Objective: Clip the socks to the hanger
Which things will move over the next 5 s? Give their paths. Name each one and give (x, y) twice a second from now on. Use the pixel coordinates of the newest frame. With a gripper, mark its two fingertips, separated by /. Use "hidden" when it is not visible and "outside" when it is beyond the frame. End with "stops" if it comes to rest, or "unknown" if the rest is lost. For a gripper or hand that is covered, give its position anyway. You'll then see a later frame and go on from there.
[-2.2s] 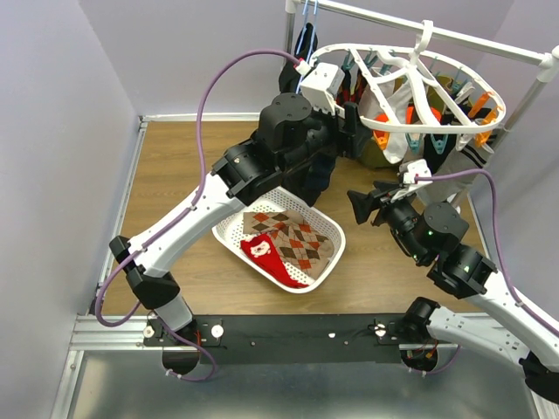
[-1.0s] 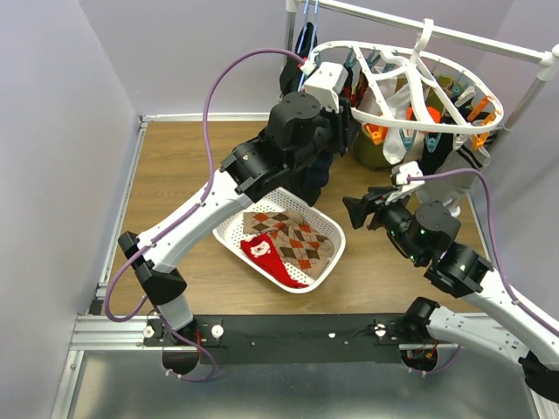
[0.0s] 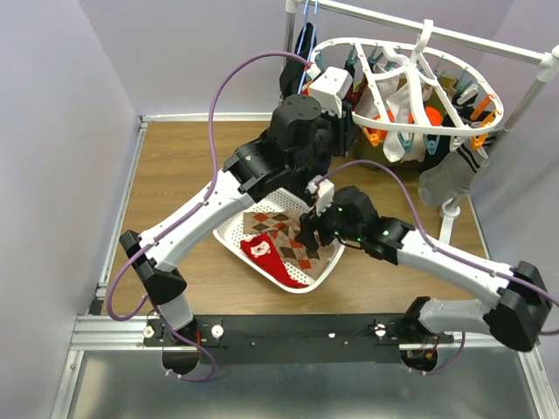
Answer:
red Santa sock: (270, 260) (270, 260) (269, 259) (281, 251) (302, 237) (309, 231) (304, 247) (300, 260) stops
robot's right gripper: (296, 237)/(310, 224) (267, 244)/(275, 234) (256, 251)/(262, 244) (273, 238)/(273, 238) (302, 222)/(302, 222) (333, 191)/(333, 191) (293, 223)/(293, 223) (285, 252)/(290, 244) (271, 241)/(281, 233) (274, 248)/(284, 241) (269, 248)/(278, 242)

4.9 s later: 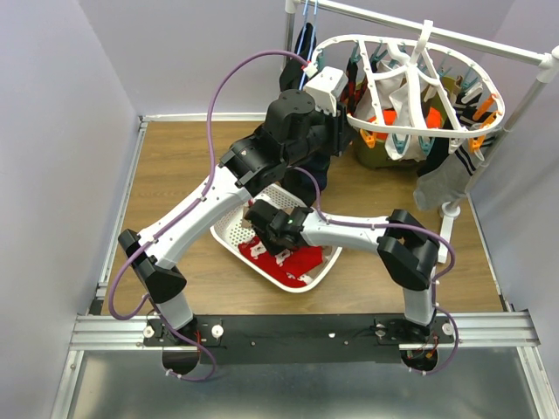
red Santa sock: (300, 261) (300, 262) (300, 263) (311, 242) (324, 218) (335, 198) (342, 183) (346, 174) (346, 173) stops
robot's right gripper: (271, 248)/(280, 242) (271, 250)/(278, 244) (278, 248)/(278, 248) (289, 241)/(289, 241) (320, 205)/(320, 205) (353, 166)/(353, 166) (354, 146)/(354, 146) (351, 150)/(351, 150) (353, 151)/(353, 151) (353, 146)/(353, 146) (354, 139)/(354, 139)

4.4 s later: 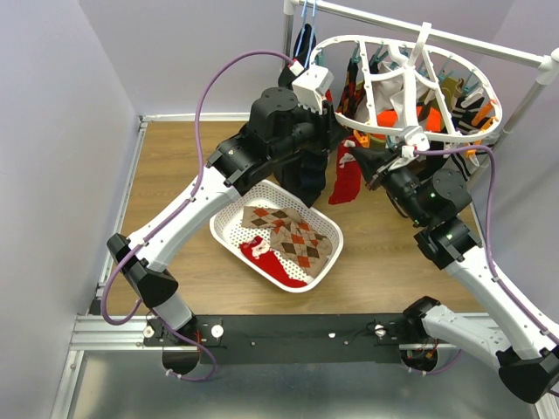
red Santa sock: (347, 172) (345, 170) (344, 167) (339, 169) (335, 171) (331, 170) (328, 162) (326, 155) (322, 153) stops
robot's left gripper: (341, 128)/(348, 131) (341, 130)/(348, 133) (338, 130)/(349, 135) (322, 122)/(345, 130) (310, 115)/(335, 124) (354, 132)/(378, 144) (352, 127)/(370, 134) (345, 115)/(348, 116) (338, 114)/(339, 114) stops
robot's right gripper: (353, 147)/(353, 147) (354, 141)/(354, 141) (352, 139)/(352, 139) (348, 136)/(356, 131) (354, 167)/(371, 155) (380, 164)/(401, 158) (372, 168)/(392, 161) (363, 166)/(382, 157) (345, 146)/(364, 137) (337, 134)/(357, 124) (331, 133)/(347, 123)

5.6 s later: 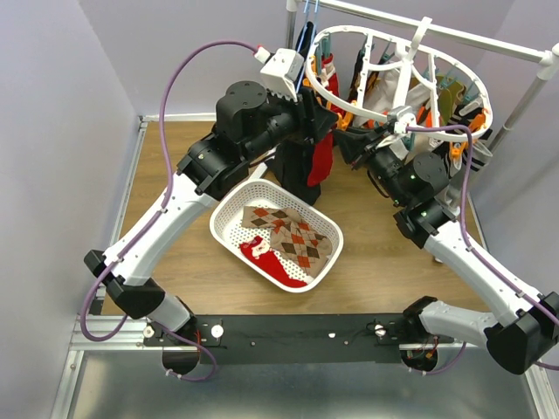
robot's left gripper: (321, 110)/(337, 115) (330, 111)/(344, 115) (334, 114)/(340, 116) (334, 109)/(334, 110) (328, 109)/(328, 109) (330, 112)/(330, 112) (327, 111)/(327, 111) (327, 110)/(327, 110) (324, 110)/(326, 110) (313, 117)/(328, 127) (344, 157)/(355, 176)
robot's right gripper: (335, 128)/(339, 126) (333, 130)/(337, 128) (332, 136)/(335, 134) (330, 143)/(339, 138) (326, 151)/(336, 146) (333, 144)/(344, 140) (337, 139)/(350, 134) (335, 131)/(350, 127) (336, 130)/(352, 127) (341, 149)/(360, 144) (359, 171)/(380, 162)

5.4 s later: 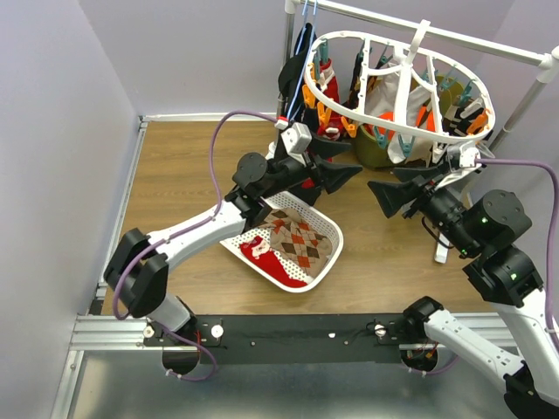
white round clip hanger: (400, 86) (400, 86) (400, 86) (402, 86) (404, 84) (407, 83) (409, 82) stops
red Santa sock: (321, 154) (322, 153) (322, 153) (324, 154) (328, 156) (332, 158) (334, 161) (339, 164) (339, 164) (335, 160) (336, 159)
robot's left gripper: (351, 145)/(361, 164) (352, 127)/(362, 145) (352, 125)/(359, 137) (355, 130)/(358, 135) (361, 132)/(364, 135) (365, 133)/(367, 136) (370, 138)/(372, 141) (372, 134)/(375, 137) (369, 136)/(376, 144) (318, 141)/(339, 156) (252, 209)/(272, 203)
robot's right gripper: (370, 180)/(393, 169) (377, 182)/(401, 170) (374, 180)/(397, 168) (369, 173)/(392, 160) (358, 140)/(381, 130) (354, 133)/(378, 128) (358, 129)/(380, 127) (363, 122)/(378, 120) (370, 119)/(374, 119) (367, 119)/(371, 119) (364, 123)/(368, 123)

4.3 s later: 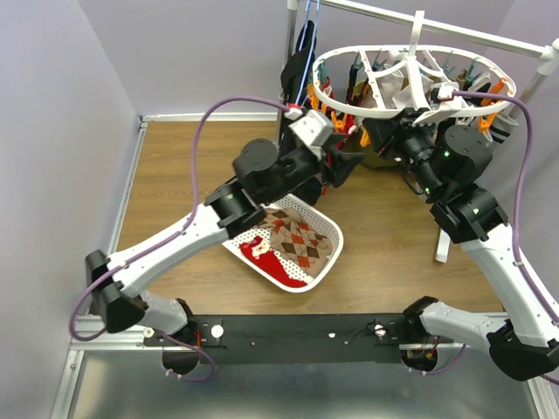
red Santa sock: (270, 262) (270, 262) (270, 262) (270, 263) (269, 259) (267, 240) (264, 222) (262, 192) (294, 183) (332, 193) (345, 187)
robot's left gripper: (347, 136)/(364, 154) (267, 182)/(289, 181) (253, 221)/(269, 215) (249, 236)/(261, 231) (253, 242)/(258, 239) (257, 240)/(257, 240) (258, 209)/(258, 209) (251, 165)/(251, 165) (302, 158)/(302, 158) (341, 170)/(341, 170) (353, 158)/(353, 158)
robot's right gripper: (368, 119)/(372, 118) (365, 121)/(369, 121) (363, 127)/(367, 126) (364, 128)/(368, 127) (363, 130)/(367, 129) (363, 131)/(367, 130) (364, 129)/(368, 128) (363, 129)/(367, 128) (358, 126)/(362, 125) stops

